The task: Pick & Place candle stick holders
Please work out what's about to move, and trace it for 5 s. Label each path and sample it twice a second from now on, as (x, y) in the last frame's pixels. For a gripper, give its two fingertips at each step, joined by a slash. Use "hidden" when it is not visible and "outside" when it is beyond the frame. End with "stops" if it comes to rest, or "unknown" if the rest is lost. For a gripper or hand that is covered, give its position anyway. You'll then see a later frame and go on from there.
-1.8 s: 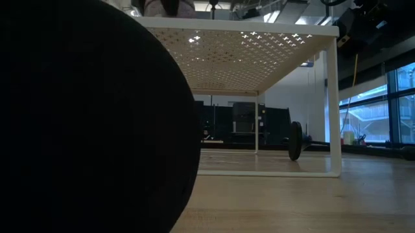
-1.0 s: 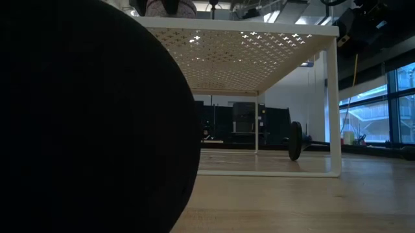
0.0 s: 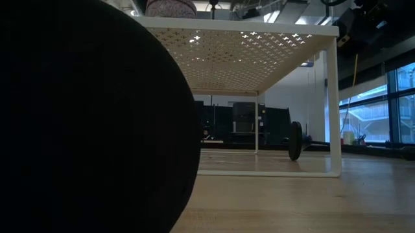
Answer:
right gripper: (333, 47)/(340, 47) (334, 50)/(341, 50) (334, 51)/(341, 51) (325, 54)/(332, 57) (317, 57)/(323, 61) (315, 59)/(321, 65) (318, 66)/(320, 81) (313, 64)/(313, 76) (315, 63)/(318, 76) (318, 65)/(316, 80) (321, 72)/(320, 92)

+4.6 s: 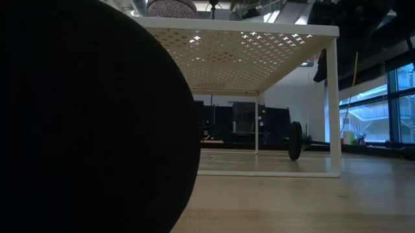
right gripper: (319, 66)/(316, 82) (322, 74)/(321, 95) (324, 81)/(326, 108) (326, 87)/(330, 119) (328, 91)/(331, 119) (341, 112)/(350, 126) (353, 133)/(361, 135) (344, 133)/(351, 135) (344, 140)/(352, 144) (344, 146)/(353, 152) (344, 146)/(351, 151)

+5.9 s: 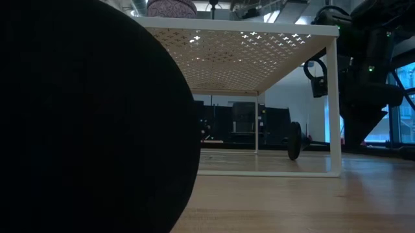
black candlestick holder: (351, 145) (351, 145) (354, 142) (359, 139) (359, 105) (347, 49) (324, 12) hidden hidden hidden hidden
right gripper: (346, 148)/(353, 151) (355, 157)/(360, 161) (365, 156)/(371, 159) (376, 152)/(381, 156) (372, 119)/(378, 122) (358, 61)/(365, 63) (318, 17)/(324, 16) outside outside outside outside

